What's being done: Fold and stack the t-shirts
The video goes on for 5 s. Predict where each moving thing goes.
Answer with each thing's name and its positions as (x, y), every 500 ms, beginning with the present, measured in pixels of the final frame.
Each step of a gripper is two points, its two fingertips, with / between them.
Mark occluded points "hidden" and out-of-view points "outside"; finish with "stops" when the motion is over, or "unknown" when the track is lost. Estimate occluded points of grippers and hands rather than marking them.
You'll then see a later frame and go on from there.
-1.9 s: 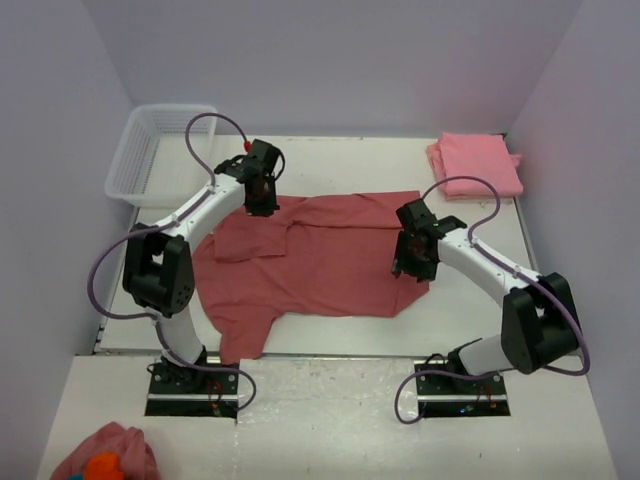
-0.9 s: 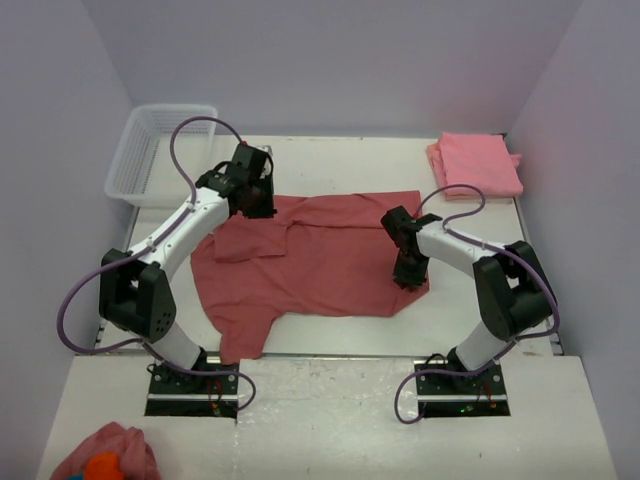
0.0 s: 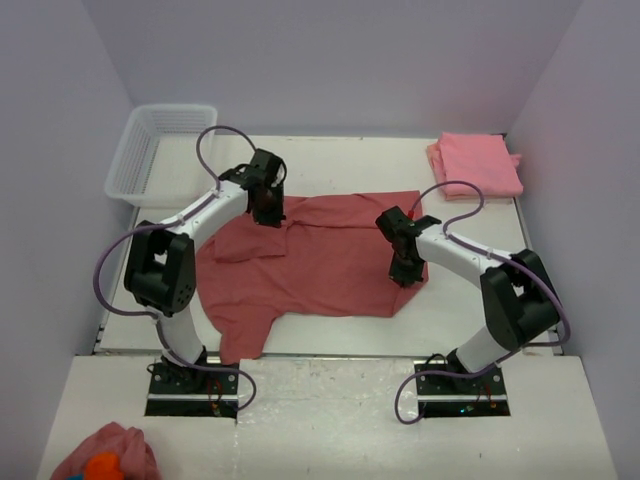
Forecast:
robot's left gripper: (281, 225)/(281, 225) (265, 252)/(265, 251) (226, 287)/(240, 280) (211, 335)/(226, 325) (222, 341)/(235, 334) (229, 340)/(229, 340) (240, 300)/(240, 300) (236, 288)/(236, 288) (241, 266)/(246, 263) (226, 275)/(242, 262) (224, 284)/(239, 270)
robot's right gripper: (403, 285)/(403, 285) (398, 276)/(398, 276) (392, 275)/(392, 275) (389, 273)/(389, 273) (390, 272)/(390, 272) (390, 276)/(390, 276) (389, 266)/(389, 266) (389, 250)/(389, 250) stops

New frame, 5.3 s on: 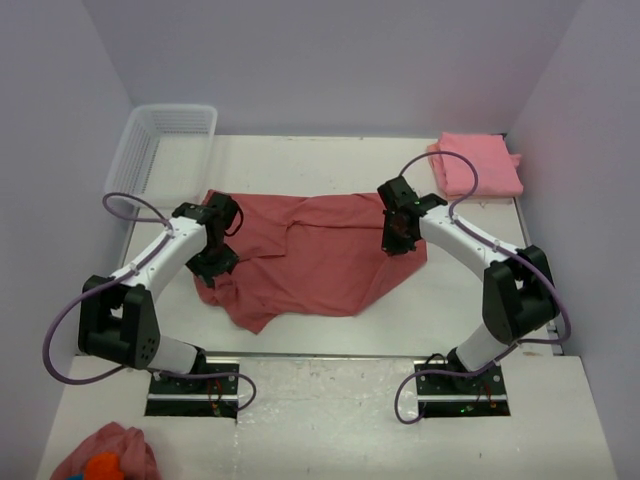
dusty red t-shirt: (300, 256) (300, 256) (300, 256) (300, 256) (301, 254) (304, 250) (307, 245) (309, 241) (310, 237) stops
robot's left gripper: (214, 287)/(227, 274) (212, 303)/(224, 290) (220, 297)/(229, 287) (222, 282)/(222, 282) (214, 281)/(214, 281) (206, 281)/(206, 281) (201, 278)/(201, 278) (191, 260)/(191, 260) (193, 234)/(193, 234) (200, 227)/(200, 227) (203, 224)/(203, 224)
robot's right gripper: (390, 252)/(390, 252) (392, 251)/(392, 251) (391, 251)/(391, 251) (393, 252)/(393, 252) (406, 251)/(406, 251) (425, 269)/(425, 269) (440, 270)/(440, 270) (441, 269)/(441, 269) (434, 251)/(434, 251) (436, 232)/(436, 232) (432, 228)/(432, 228)

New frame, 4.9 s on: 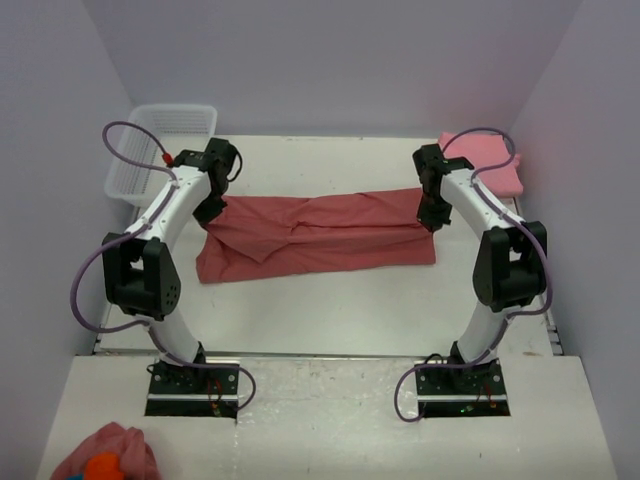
robot's left gripper: (202, 224)/(202, 224) (206, 223)/(206, 223) (211, 220)/(211, 220) (214, 218)/(214, 218) (215, 208)/(215, 208) (216, 206)/(216, 206) (214, 207)/(222, 203) (198, 169)/(219, 157) (238, 225)/(246, 223) (241, 239)/(261, 233) (255, 245)/(271, 241)
robot's right gripper: (433, 230)/(433, 230) (428, 226)/(428, 226) (423, 224)/(423, 224) (419, 219)/(419, 219) (420, 216)/(420, 216) (420, 214)/(420, 214) (417, 214)/(419, 214) (410, 187)/(428, 190) (381, 213)/(381, 213) (388, 215)/(388, 215) (396, 213)/(396, 213)

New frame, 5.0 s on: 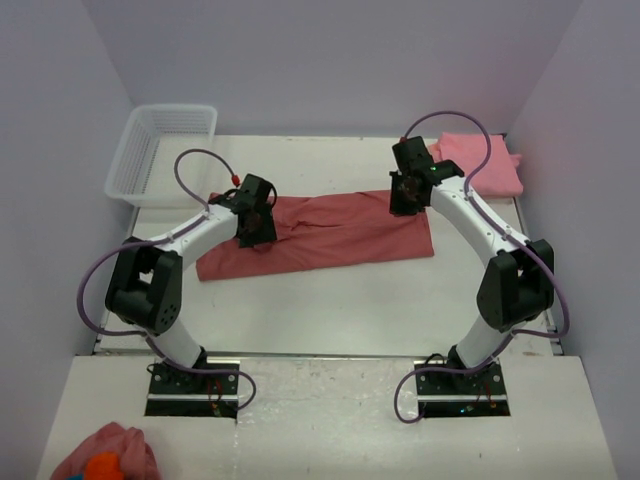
robot's left gripper: (255, 245)/(271, 241) (258, 251)/(270, 248) (264, 246)/(265, 246) (268, 211)/(270, 211) (279, 214)/(281, 214) (270, 191)/(287, 189) (271, 209)/(271, 209) (277, 221)/(277, 221) (272, 228)/(272, 228) (269, 215)/(269, 215) (276, 203)/(276, 203)

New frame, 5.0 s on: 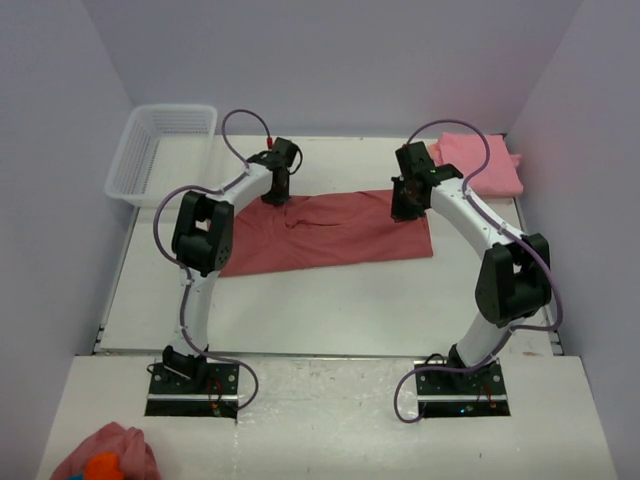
dusty red t-shirt: (312, 231) (312, 231) (312, 231) (313, 231) (315, 228) (318, 225) (321, 228) (318, 230) (309, 232) (302, 235) (300, 237)
robot's left gripper: (276, 203)/(276, 203) (255, 183)/(255, 183) (257, 219)/(257, 219) (264, 217)/(264, 217) (269, 215)/(269, 215) (277, 202)/(277, 202) (295, 185)/(295, 185) (316, 178)/(317, 178) (323, 179)/(323, 179) (303, 186)/(308, 185) (289, 136)/(312, 135)
robot's right gripper: (396, 219)/(396, 219) (391, 215)/(397, 215) (385, 213)/(385, 213) (380, 220)/(380, 220) (376, 230)/(376, 230) (376, 240)/(376, 240) (356, 257)/(356, 257) (323, 272)/(323, 272) (292, 273)/(292, 273) (294, 277)/(297, 276) (294, 261)/(307, 256)

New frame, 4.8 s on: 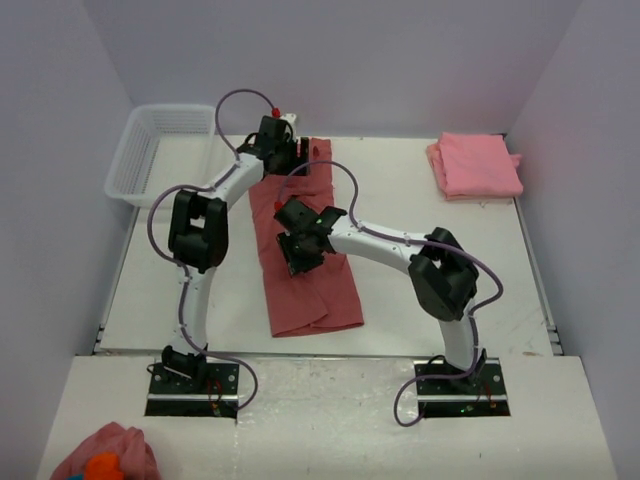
robot's left gripper: (289, 169)/(310, 169) (300, 156)/(300, 156) (307, 188)/(307, 188) (316, 181)/(316, 181) (322, 178)/(322, 178) (307, 183)/(319, 183) (286, 150)/(316, 150) (240, 244)/(272, 239) (236, 296)/(265, 285) (232, 299)/(261, 287) (231, 301)/(260, 289)
robot's right gripper: (291, 273)/(302, 270) (330, 264)/(330, 264) (347, 286)/(347, 286) (340, 290)/(340, 290) (327, 291)/(327, 291) (333, 290)/(333, 290) (334, 271)/(352, 267) (352, 307)/(371, 306) (339, 315)/(354, 317) (333, 318)/(347, 322) (329, 315)/(337, 318)

